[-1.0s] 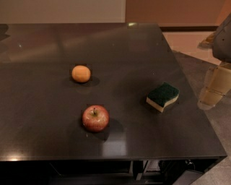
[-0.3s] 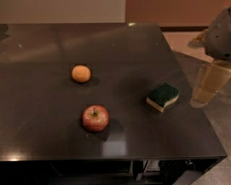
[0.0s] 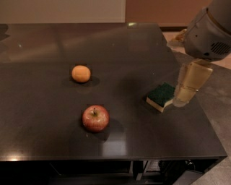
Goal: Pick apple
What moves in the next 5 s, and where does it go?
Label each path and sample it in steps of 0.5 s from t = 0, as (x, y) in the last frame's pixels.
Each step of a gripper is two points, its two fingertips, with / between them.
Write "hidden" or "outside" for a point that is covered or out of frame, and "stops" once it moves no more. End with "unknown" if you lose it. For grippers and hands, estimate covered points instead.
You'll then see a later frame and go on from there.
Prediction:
red apple: (96, 119) (96, 119) (96, 119) (96, 119) (96, 119) (96, 119) (95, 118) (95, 116) (97, 113) (105, 99) (112, 82)
robot gripper: (177, 104)/(168, 45) (148, 106)/(136, 48) (127, 115)/(113, 58) (111, 128)/(94, 71) (103, 138)/(84, 83) (103, 143)/(83, 89) (102, 140)/(85, 96) (100, 133)/(89, 102) (102, 127)/(93, 100) (110, 113)/(100, 87) (118, 98)/(107, 70)

